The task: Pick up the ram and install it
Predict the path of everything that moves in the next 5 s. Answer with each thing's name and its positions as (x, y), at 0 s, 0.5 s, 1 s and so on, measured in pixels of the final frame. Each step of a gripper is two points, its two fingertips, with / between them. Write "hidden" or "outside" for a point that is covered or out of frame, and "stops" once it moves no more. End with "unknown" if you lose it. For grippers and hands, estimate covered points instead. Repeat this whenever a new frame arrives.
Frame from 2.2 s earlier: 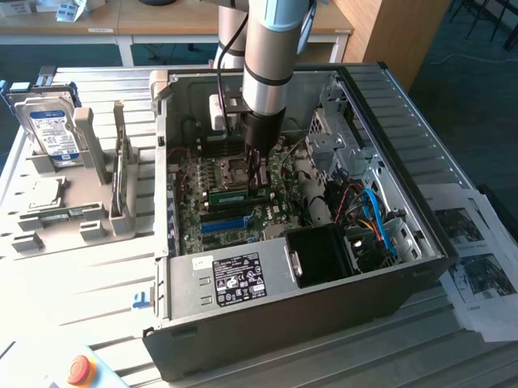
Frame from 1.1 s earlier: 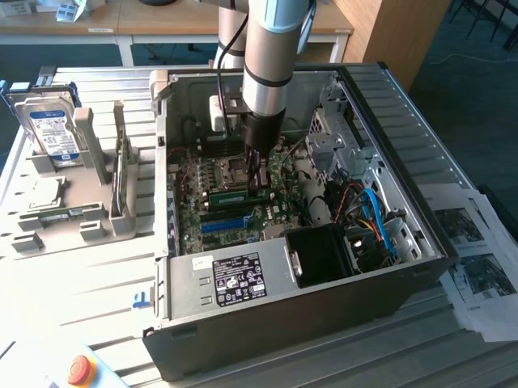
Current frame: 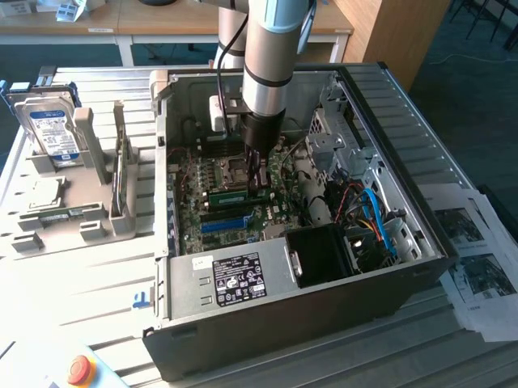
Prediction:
black robot gripper: (253, 197)/(253, 194) (253, 198)/(252, 192) (254, 200)/(251, 190) (254, 201)/(251, 188) (254, 201)/(251, 188) (254, 201)/(251, 188) (254, 199)/(251, 186) (254, 197)/(251, 184) (254, 195)/(251, 182) (254, 192)/(251, 179) (255, 190)/(251, 177)

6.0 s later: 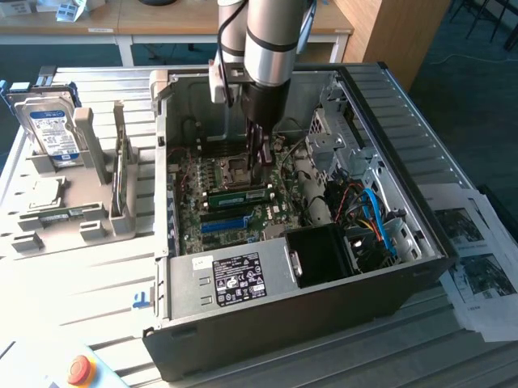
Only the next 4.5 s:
black robot gripper: (255, 185)/(252, 172) (255, 183)/(252, 170) (255, 180)/(252, 167) (256, 178)/(252, 165) (256, 175)/(253, 162) (256, 174)/(253, 161) (257, 172)/(253, 159) stops

